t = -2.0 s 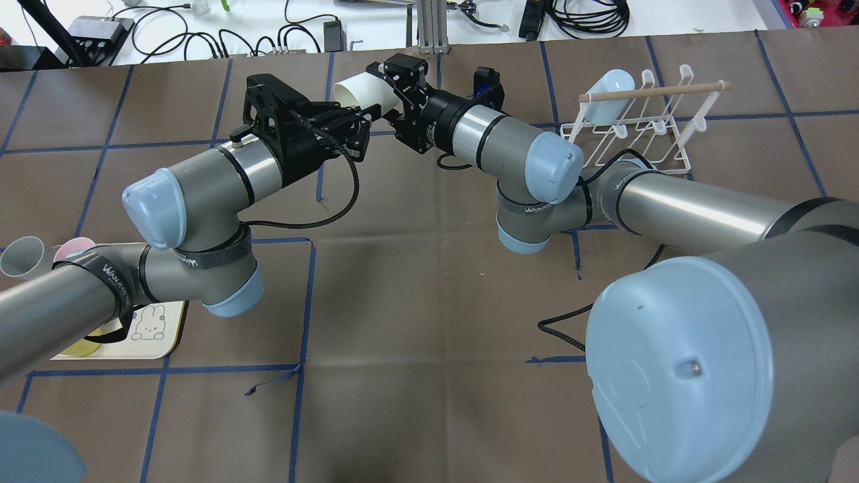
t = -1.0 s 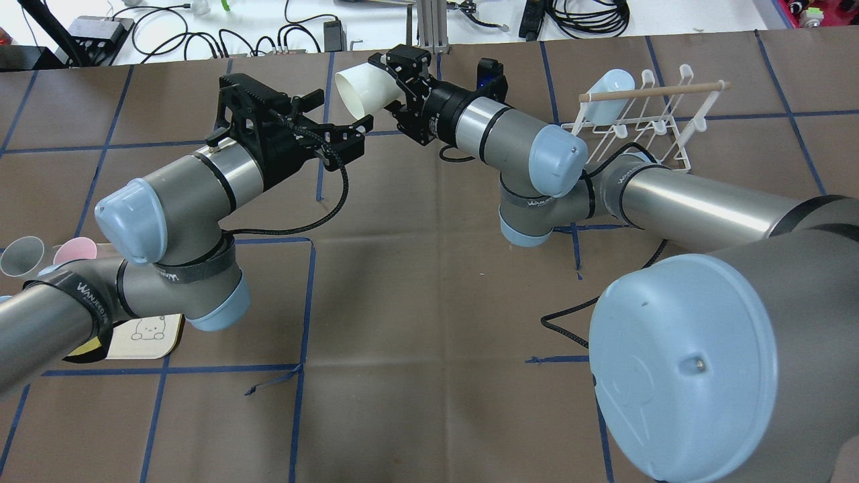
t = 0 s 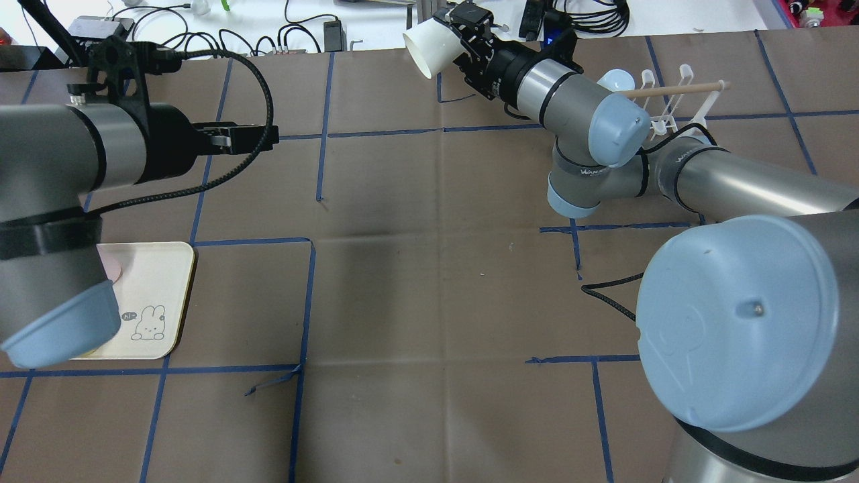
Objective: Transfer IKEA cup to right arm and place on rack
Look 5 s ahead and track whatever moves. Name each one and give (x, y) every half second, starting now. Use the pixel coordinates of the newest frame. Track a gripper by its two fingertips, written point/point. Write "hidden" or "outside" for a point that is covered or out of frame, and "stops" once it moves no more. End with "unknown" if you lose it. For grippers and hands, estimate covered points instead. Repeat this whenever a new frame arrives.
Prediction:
white cup: (435, 46) (481, 30) (533, 25) (594, 22) (650, 22) (683, 29) (697, 37) (695, 44) (692, 51) (683, 70) (677, 83)
robot's left gripper: (220, 131)/(276, 133) (184, 124)/(245, 115) (168, 120)/(239, 118) (180, 150)/(249, 151) (185, 154)/(252, 154) stops
robot's right gripper: (438, 14)/(447, 49) outside/(501, 18) outside outside (642, 0)/outside (673, 16)/(705, 4) (684, 28)/(715, 18) (681, 37)/(711, 26) (678, 43)/(707, 34) (676, 46)/(707, 36) (675, 48)/(716, 36)

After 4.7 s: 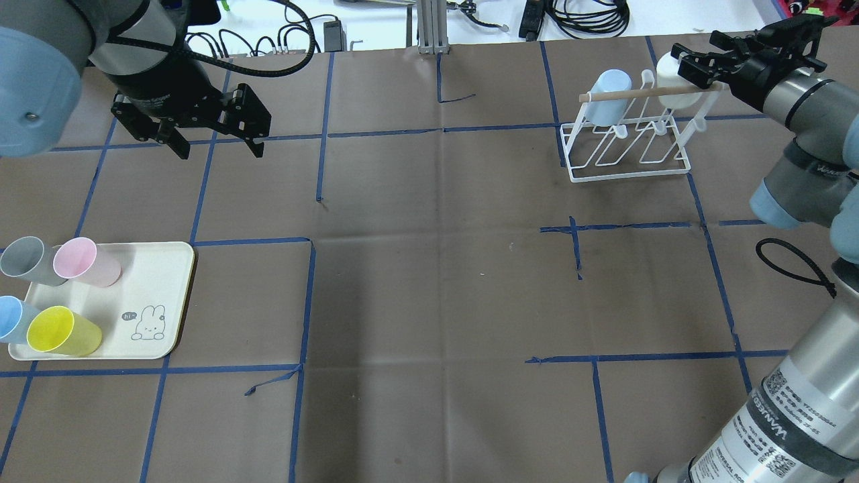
robot's right gripper: (676, 47)/(710, 36) (678, 44)/(719, 31) (695, 17)/(740, 5) (723, 4)/outside (710, 38)/(768, 29) (671, 88)/(726, 83) (626, 139)/(685, 135) (581, 165)/(645, 155) (580, 196)/(649, 185) (575, 207)/(644, 197) (575, 208)/(644, 198)

